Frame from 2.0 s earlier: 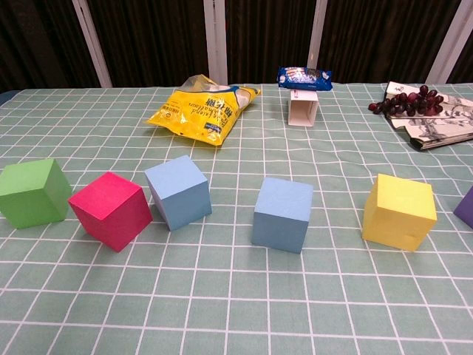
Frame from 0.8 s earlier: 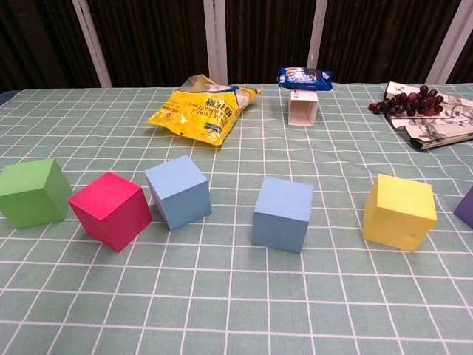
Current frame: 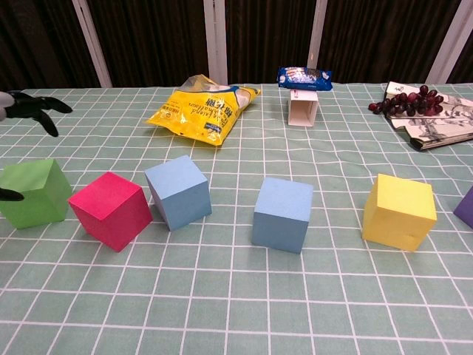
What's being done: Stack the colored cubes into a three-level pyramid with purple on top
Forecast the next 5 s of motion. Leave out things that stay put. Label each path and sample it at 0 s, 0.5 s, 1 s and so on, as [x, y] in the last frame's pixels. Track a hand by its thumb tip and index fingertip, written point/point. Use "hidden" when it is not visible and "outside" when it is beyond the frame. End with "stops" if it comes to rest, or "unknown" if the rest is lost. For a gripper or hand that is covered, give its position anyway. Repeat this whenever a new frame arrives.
red cube: [112, 210] [112, 210] [112, 210] [109, 209] [119, 204] [146, 187] [163, 186] [161, 179] [163, 183] [166, 185] [172, 186]
light blue cube: [179, 192] [179, 192] [179, 192] [179, 192] [182, 192] [200, 189] [212, 188] [212, 188] [212, 188] [213, 188] [218, 190]
left robot hand: [23, 197]/[72, 111] [80, 213]/[131, 137] [94, 224]/[146, 149] [107, 230]/[155, 153] [124, 225]/[161, 148] [155, 207]/[182, 130] [174, 204]/[196, 132] [172, 195]/[195, 126] [174, 198]/[200, 131] [176, 200]/[202, 133] [183, 202]/[206, 135]

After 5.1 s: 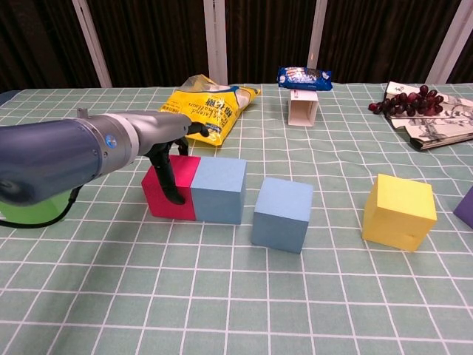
left robot hand: [184, 203]/[207, 135] [186, 204]/[210, 137] [187, 204]/[211, 137] [186, 206]/[210, 141] [183, 205]/[208, 140] [174, 210]/[203, 145] [175, 212]/[205, 147] [176, 211]/[206, 144] [165, 184]/[192, 112] [97, 145]/[126, 59] [18, 122]/[46, 23]

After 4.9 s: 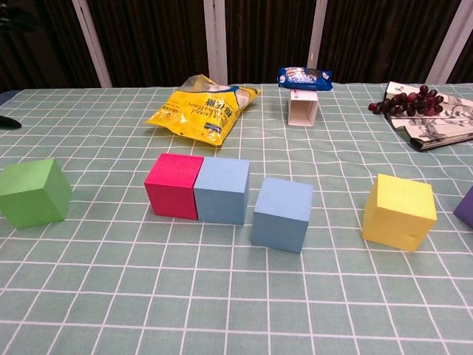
light blue cube: [282, 214] [282, 214] [282, 214] [282, 214] [282, 213] [279, 206] [284, 196] [282, 196] [275, 195] [271, 194] [269, 193]
left robot hand: [21, 126]/[50, 27] [9, 105]/[30, 7] outside outside outside outside outside outside outside outside outside
right robot hand: outside [422, 203]/[379, 109] [324, 234]/[291, 141] [295, 235]/[273, 152] [290, 228]/[274, 152] [287, 220]/[270, 145] [294, 208]/[273, 136] [293, 207]/[268, 137] [285, 206]/[260, 137] [281, 205]/[256, 137] [279, 203]/[253, 138]

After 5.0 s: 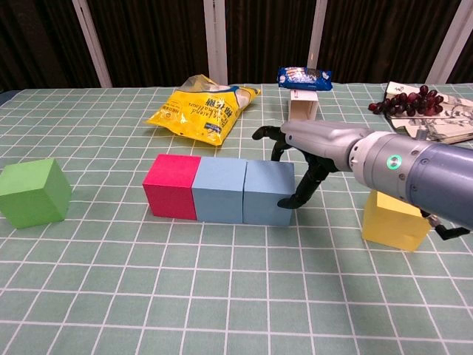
red cube: [173, 186] [171, 186] [166, 188] stops
light blue cube: [220, 190] [218, 190] [212, 192] stops
left robot hand: outside outside outside outside outside outside [10, 107]/[31, 18] [41, 115]/[78, 31] [83, 144]/[127, 71] [108, 175]/[158, 108] [130, 192]/[180, 124]
right robot hand: [279, 203]/[253, 138] [277, 206]/[250, 140] [273, 206]/[244, 141] [271, 207]/[240, 142] [278, 209]/[244, 144] [300, 201]/[265, 133] [378, 173]/[344, 95] [454, 158]/[424, 68] [472, 144]/[449, 49] [472, 126]/[457, 32] [472, 120]/[461, 25]

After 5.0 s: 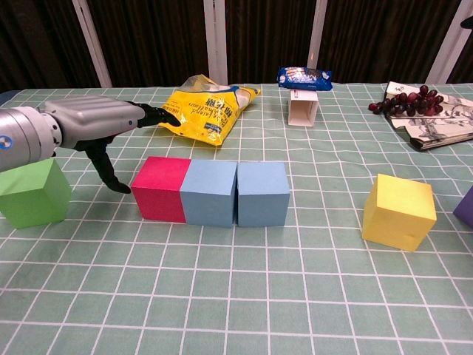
red cube: [163, 189] [175, 187] [186, 188] [193, 188] stops
light blue cube: [209, 192] [222, 190] [234, 190] [242, 190] stops
light blue cube: [263, 194] [271, 194] [283, 192] [291, 192] stops
left robot hand: [130, 192]/[180, 124] [150, 190]/[196, 121] [163, 194]/[208, 127] [163, 191]/[208, 122] [131, 164]/[171, 87] [59, 130]/[88, 37] [2, 124]/[26, 22] outside outside outside outside
right robot hand: [472, 120]/[461, 25] [472, 118]/[463, 22] [472, 119]/[462, 23] [472, 119]/[462, 24] [472, 118]/[463, 23] outside outside outside outside [451, 230]/[414, 147] [428, 220]/[402, 146]

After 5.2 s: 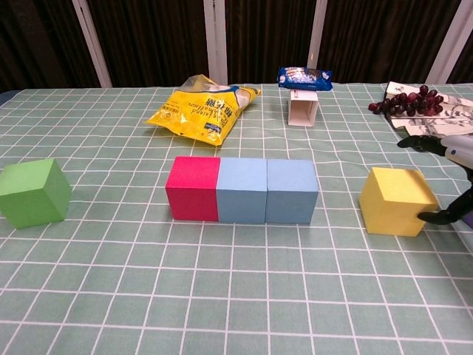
yellow cube: [397, 202] [397, 200] [396, 198] [390, 193] [366, 158] [326, 144] [282, 138] [276, 139] [270, 145] [267, 149] [265, 151]
right robot hand: [418, 216]/[398, 145] [415, 214]/[391, 143] [409, 213]/[381, 143] [401, 207]/[373, 134] [378, 172]/[347, 94] [334, 158]/[307, 81] [287, 150]/[263, 76] [278, 150]/[267, 75] [272, 155]/[264, 83] [268, 159]/[260, 89] [267, 160]/[257, 91]

